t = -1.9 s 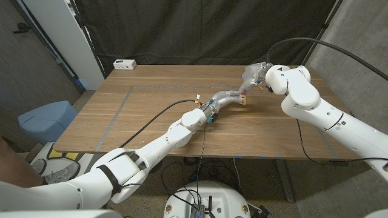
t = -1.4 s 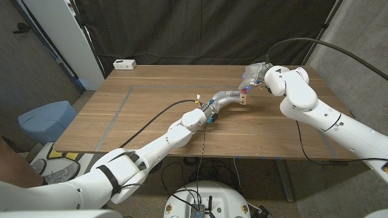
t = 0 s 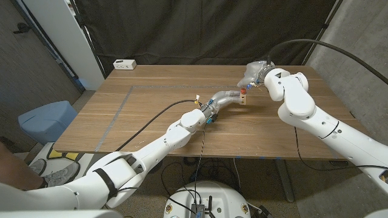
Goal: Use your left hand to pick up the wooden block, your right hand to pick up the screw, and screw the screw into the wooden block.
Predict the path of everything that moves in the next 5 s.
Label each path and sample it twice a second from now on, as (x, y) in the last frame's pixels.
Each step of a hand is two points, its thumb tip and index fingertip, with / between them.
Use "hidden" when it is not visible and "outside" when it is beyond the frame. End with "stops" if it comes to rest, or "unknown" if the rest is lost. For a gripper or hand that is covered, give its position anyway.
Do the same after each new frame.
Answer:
wooden block with holes: (243, 99) (243, 97) (242, 95) (241, 92) stops
red screw: (243, 91) (243, 90) (243, 88) (241, 85) stops
left robot hand: (239, 101)/(241, 94) (239, 99)/(241, 93) (239, 96)/(241, 90) (238, 93)/(239, 87) stops
right robot hand: (238, 85)/(246, 76) (239, 81)/(247, 72) (241, 78)/(249, 72) (245, 74)/(249, 71) (250, 73)/(247, 70) (255, 74)/(249, 68) (259, 77)/(252, 71) (261, 80)/(254, 71) (260, 83)/(255, 71) (257, 84)/(253, 72) (254, 85)/(252, 72)

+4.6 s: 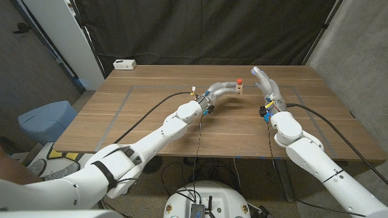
right robot hand: (256, 84)/(253, 72) (253, 85)/(252, 71) (251, 87)/(248, 74) (250, 90)/(246, 76) (252, 91)/(247, 78) (253, 93)/(246, 79) (252, 93)/(244, 80) stops

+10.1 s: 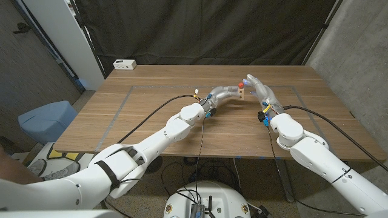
right robot hand: (250, 93)/(244, 81) (250, 93)/(243, 82) (250, 93)/(243, 82) (251, 94)/(243, 83) (251, 95)/(243, 84) (251, 95)/(242, 84) (250, 95)/(241, 85) (249, 96)/(240, 87) (249, 96)/(239, 88) (252, 97)/(243, 88) (254, 96)/(246, 86)

